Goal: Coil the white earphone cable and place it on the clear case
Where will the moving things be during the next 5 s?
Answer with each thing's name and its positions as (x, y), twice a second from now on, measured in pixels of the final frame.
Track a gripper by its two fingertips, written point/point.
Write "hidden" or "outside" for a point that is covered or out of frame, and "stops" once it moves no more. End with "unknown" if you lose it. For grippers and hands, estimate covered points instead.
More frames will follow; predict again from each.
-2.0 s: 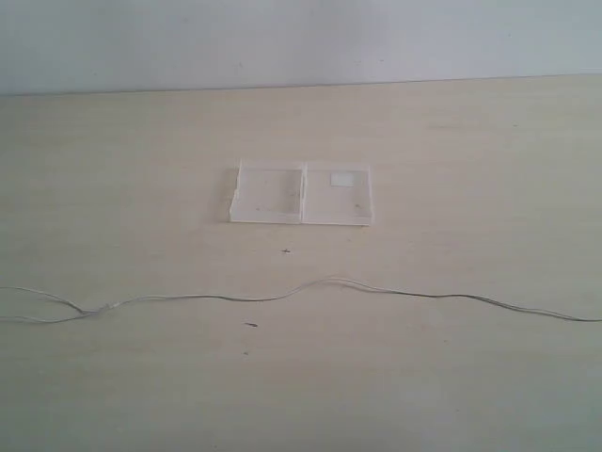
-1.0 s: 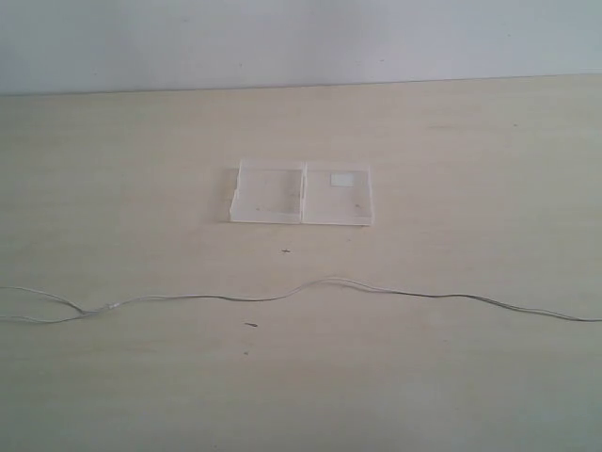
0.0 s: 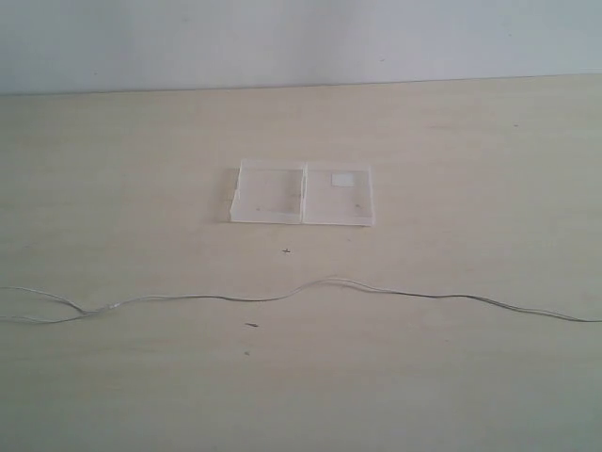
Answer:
white earphone cable: (282, 298) (282, 298) (282, 298) (282, 298) (282, 298) (282, 298) (282, 298) (282, 298) (282, 298) (282, 297) (285, 285)
robot's right gripper: outside outside (490, 95)/(490, 94) (349, 240)/(352, 227) (335, 289)/(340, 253) (343, 303)/(347, 261) (340, 301)/(345, 261) (338, 298)/(345, 263) (338, 300)/(345, 264) (340, 297)/(345, 270) (348, 276)/(348, 275)

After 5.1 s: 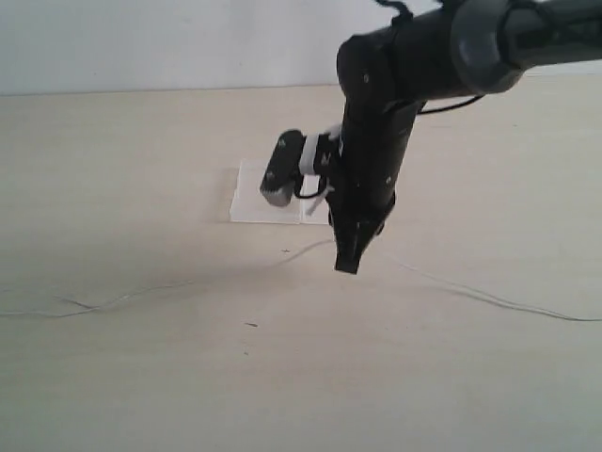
white earphone cable: (286, 282) (287, 212) (287, 169) (274, 154) (272, 142) (309, 130) (387, 113) (346, 113) (346, 113) (348, 113) (354, 112)
robot's right gripper: (348, 251)/(348, 250) (337, 82)/(338, 80) outside outside outside outside outside outside stops

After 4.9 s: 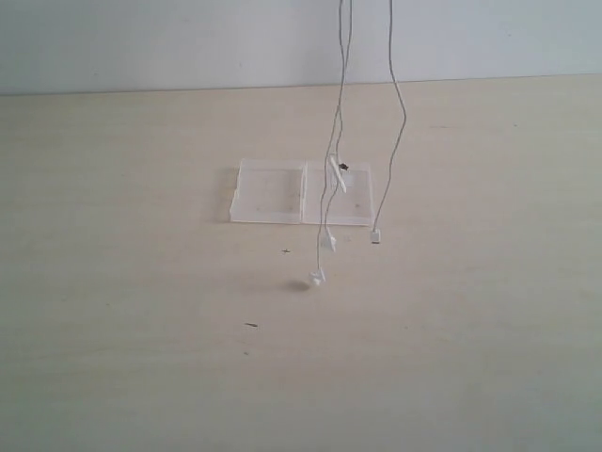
white earphone cable: (349, 113) (373, 110) (381, 113) (349, 113) (379, 111) (369, 113) (365, 113) (379, 113) (371, 115) (346, 114) (321, 113)
robot's left gripper: outside outside outside outside (332, 4)/(381, 33) (409, 49)/(462, 88) (405, 60)/(457, 101) (403, 72)/(442, 103) (421, 89)/(422, 90) (394, 78)/(395, 78) (355, 39)/(356, 40)

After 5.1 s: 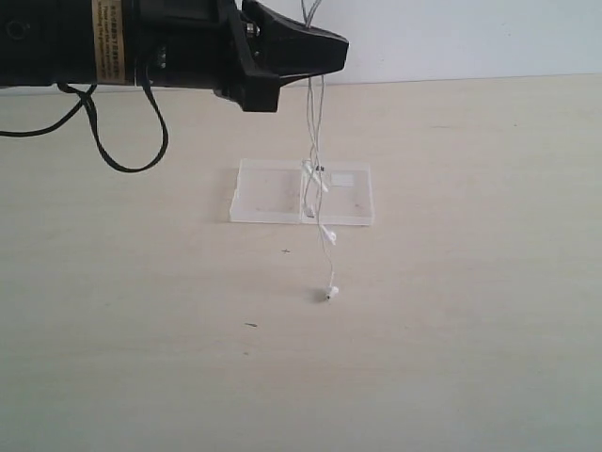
white earphone cable: (317, 113) (356, 122) (466, 113) (420, 122) (420, 123) (439, 121) (401, 127) (392, 119) (338, 93) (312, 98) (315, 127)
robot's left gripper: (351, 52)/(351, 53) (345, 66)/(355, 76) (363, 72)/(404, 123) (401, 56)/(458, 110) (432, 86)/(464, 117) (424, 81)/(468, 121) (448, 120)/(453, 125) (434, 106)/(434, 107) (396, 10)/(397, 11) outside (332, 1)/(333, 1)

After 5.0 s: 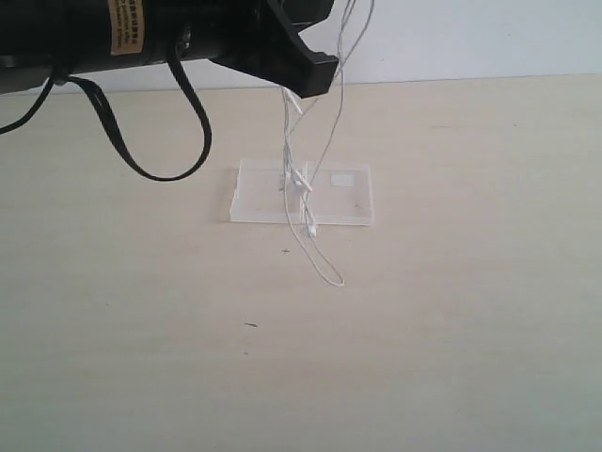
white earphone cable: (315, 127) (252, 108) (264, 111) (249, 107) (249, 107) (256, 109) (262, 109) (273, 102) (284, 94) (318, 99) (325, 130)
robot's left gripper: (332, 1)/(333, 1) outside outside outside outside outside outside outside outside outside (267, 50)/(267, 50)
robot's right gripper: outside outside (318, 83)/(383, 45) (266, 95)/(325, 53) (253, 86)/(310, 40) (215, 84)/(268, 48) (212, 101)/(255, 75) (232, 85)/(234, 84) (266, 73)/(267, 72) (307, 86)/(309, 85) (316, 141)/(317, 140)

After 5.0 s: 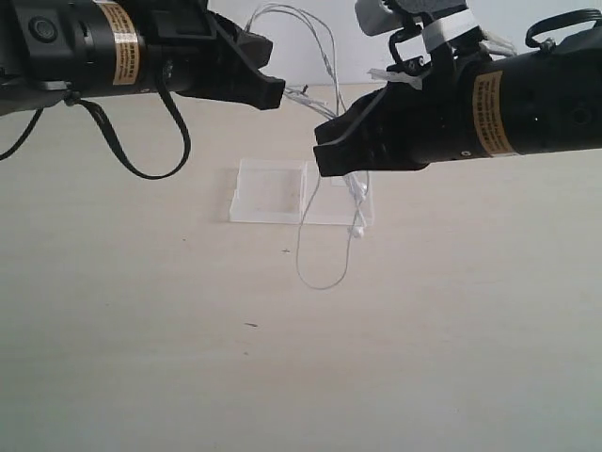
white earphone cable: (325, 130) (336, 153) (343, 168) (343, 162) (339, 148) (333, 132) (326, 111) (319, 110) (313, 107) (307, 104) (303, 102)
robot's left gripper: (267, 50)/(267, 50) (288, 115)/(288, 115) (272, 133)/(294, 146) (239, 110)/(302, 137) (217, 76)/(287, 102) (140, 49)/(216, 67) (109, 49)/(186, 64) stops
robot's right gripper: (316, 141)/(317, 140) (322, 139)/(323, 139) (331, 142)/(332, 142) (334, 140)/(335, 140) (341, 139)/(342, 139) (322, 113)/(323, 112) (315, 101)/(316, 100) (311, 100)/(312, 99) (350, 60)/(351, 59) (355, 49)/(355, 48) (309, 82)/(309, 81)

